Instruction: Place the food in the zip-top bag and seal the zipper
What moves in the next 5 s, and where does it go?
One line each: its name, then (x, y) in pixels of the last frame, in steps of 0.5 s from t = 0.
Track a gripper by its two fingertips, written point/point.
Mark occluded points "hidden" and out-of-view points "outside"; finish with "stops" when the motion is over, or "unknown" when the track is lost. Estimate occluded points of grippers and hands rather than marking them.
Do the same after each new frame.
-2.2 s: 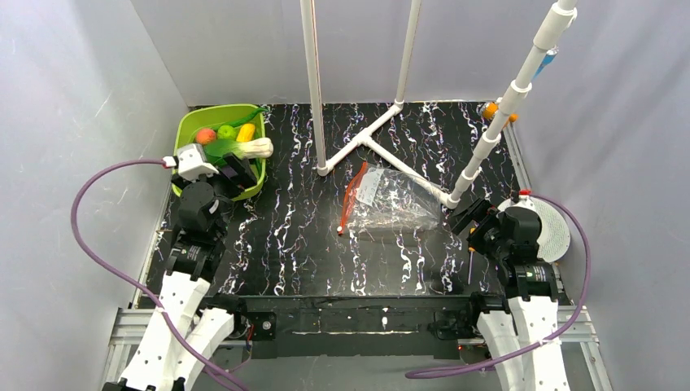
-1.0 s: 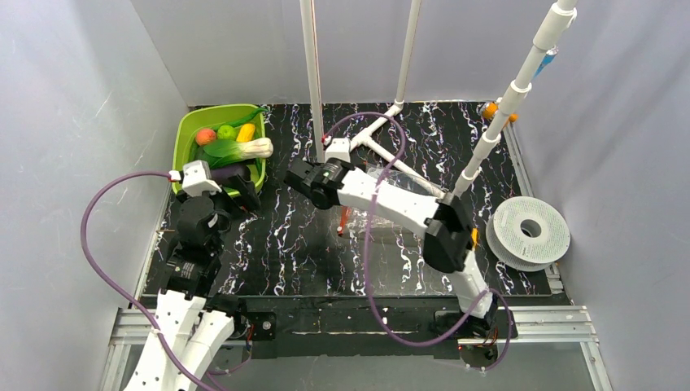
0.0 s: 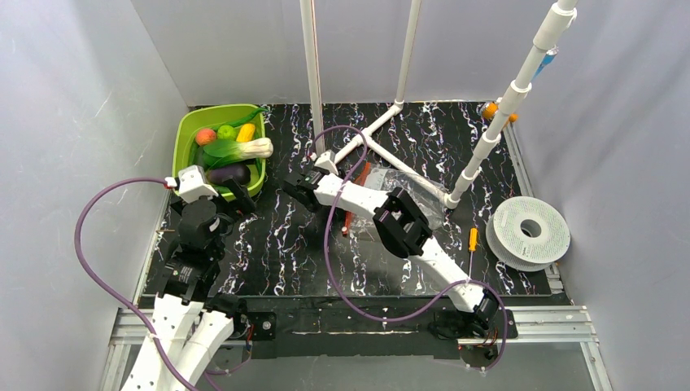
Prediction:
clear zip-top bag with orange zipper: (395, 204) (395, 209) (387, 218) (380, 222) (373, 226) (365, 234) (353, 246) (346, 254) (344, 253) stops
robot's left gripper: (210, 199)/(244, 186) (250, 194)/(281, 188) (330, 210)/(343, 208) (336, 220)/(346, 217) (330, 220)/(342, 217) (332, 220)/(333, 219) (315, 232)/(315, 231) stops
robot's right gripper: (354, 195)/(360, 193) (375, 206)/(375, 206) (363, 218)/(363, 218) (350, 218)/(350, 218) (344, 223)/(344, 223) (336, 224)/(336, 224) (323, 235)/(349, 225) (312, 249)/(337, 232) (325, 271)/(342, 256) (322, 273)/(337, 262) (325, 262)/(341, 253)

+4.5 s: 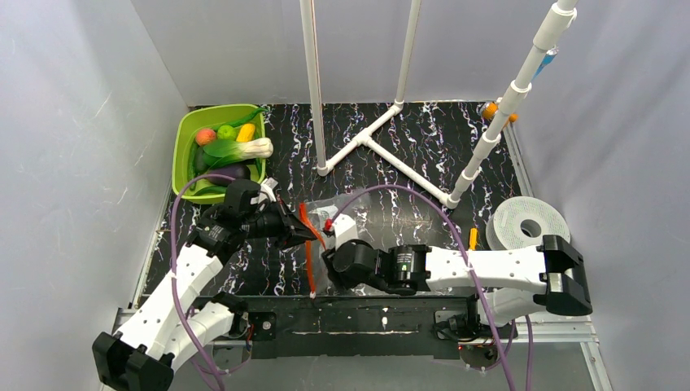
clear zip-top bag with orange zipper: (347, 247) (344, 248) (343, 248) (343, 248) (343, 248) (342, 247) (343, 240) (361, 226) (388, 225) (392, 236) (395, 229)
robot's left gripper: (317, 236)/(317, 236) (315, 236)/(316, 236) (312, 236)/(313, 236) (313, 237)/(313, 236) (313, 237)/(314, 236) (313, 238)/(313, 238) (300, 233)/(301, 233) (325, 219)/(329, 219) (323, 224)/(351, 217) (258, 231)/(293, 222) (230, 184)/(261, 169)
robot's right gripper: (329, 274)/(343, 264) (322, 259)/(338, 249) (314, 250)/(325, 246) (314, 253)/(320, 251) (314, 251)/(320, 249) (319, 242)/(319, 242) (351, 222)/(351, 222) (385, 204)/(385, 204) (397, 217)/(397, 217) (396, 227)/(396, 227) (415, 197)/(415, 197)

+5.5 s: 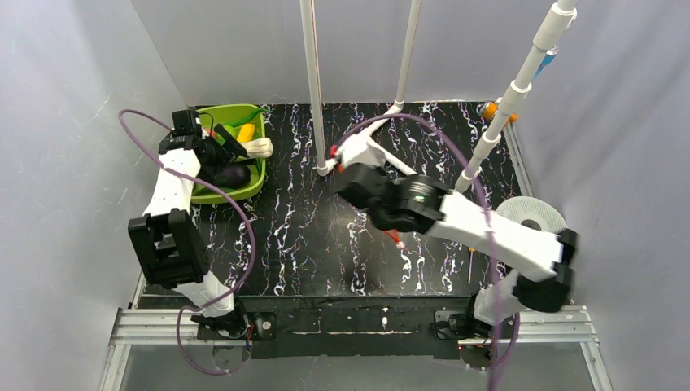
clear zip-top bag with orange zipper: (388, 207) (364, 223) (376, 228) (380, 231) (381, 231) (379, 230) (378, 227) (378, 225) (380, 227) (375, 229) (373, 224)
green and white bok choy: (237, 149) (237, 149) (237, 149) (235, 150) (232, 151) (234, 147) (270, 185) (334, 268) (352, 273) stops
robot's left gripper: (227, 178)/(247, 156) (229, 172)/(253, 155) (226, 150)/(255, 163) (227, 144)/(251, 162) (234, 140)/(244, 148) (215, 118)/(230, 122) (301, 225)/(308, 220) (340, 261)/(348, 255) (350, 265)/(358, 258) (352, 268)/(360, 263) (343, 254)/(353, 251)
robot's right gripper: (376, 186)/(376, 186) (351, 234)/(351, 234) (365, 225)/(365, 225) (369, 230)/(369, 230) (370, 230)/(370, 230) (368, 226)/(368, 226) (368, 222)/(368, 222) (360, 222)/(360, 222) (361, 230)/(361, 230) (353, 238)/(353, 238) (354, 235)/(354, 235)

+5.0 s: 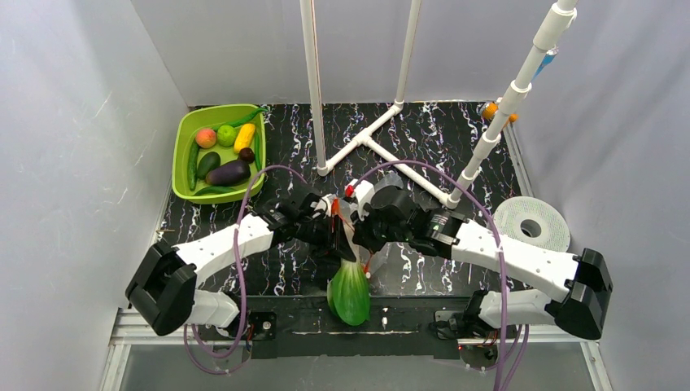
clear zip-top bag with orange zipper: (373, 225) (378, 222) (380, 221) (375, 227) (367, 231) (357, 231) (347, 225) (340, 243) (340, 268) (344, 264) (347, 265)
green and white bok choy: (348, 273) (345, 268) (346, 268) (345, 267) (344, 261) (340, 246) (336, 231) (334, 243) (334, 268) (338, 265) (340, 266)
robot's left gripper: (345, 263)/(354, 259) (333, 254)/(353, 250) (324, 271)/(348, 277) (336, 275)/(342, 277) (344, 279)/(347, 281) (346, 265)/(348, 265) (339, 247)/(342, 247) (335, 236)/(343, 234) (308, 228)/(335, 226) (306, 234)/(319, 233) (322, 236)/(331, 235)
robot's right gripper: (353, 239)/(353, 239) (356, 233)/(356, 233) (357, 234)/(357, 234) (359, 234)/(359, 234) (360, 232)/(360, 232) (349, 243)/(349, 243) (342, 247)/(342, 247) (330, 244)/(330, 244) (336, 234)/(336, 234) (345, 235)/(345, 235) (349, 239)/(349, 239)

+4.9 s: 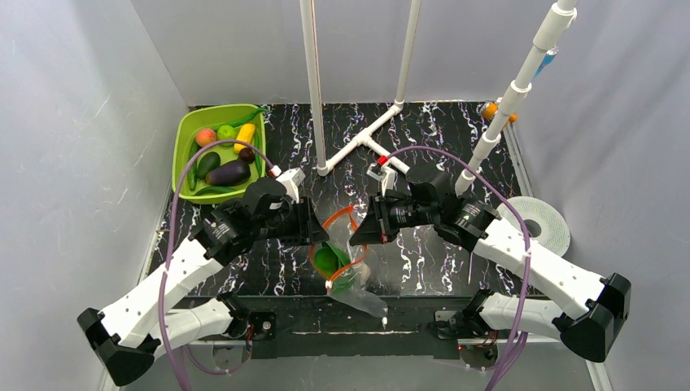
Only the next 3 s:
clear zip-top bag with orange zipper: (346, 265) (349, 261) (359, 236) (363, 239) (368, 232) stops
green and white bok choy: (340, 266) (343, 265) (356, 253) (362, 254) stops
robot's left gripper: (319, 237)/(328, 236) (329, 239)/(330, 239) (355, 213)/(355, 213) (356, 227)/(356, 227) (365, 217)/(366, 216) stops
robot's right gripper: (350, 240)/(350, 240) (353, 240)/(353, 240) (377, 215)/(377, 215) (375, 227)/(375, 227) (376, 219)/(393, 215) (384, 230)/(397, 228) (385, 224)/(385, 224)

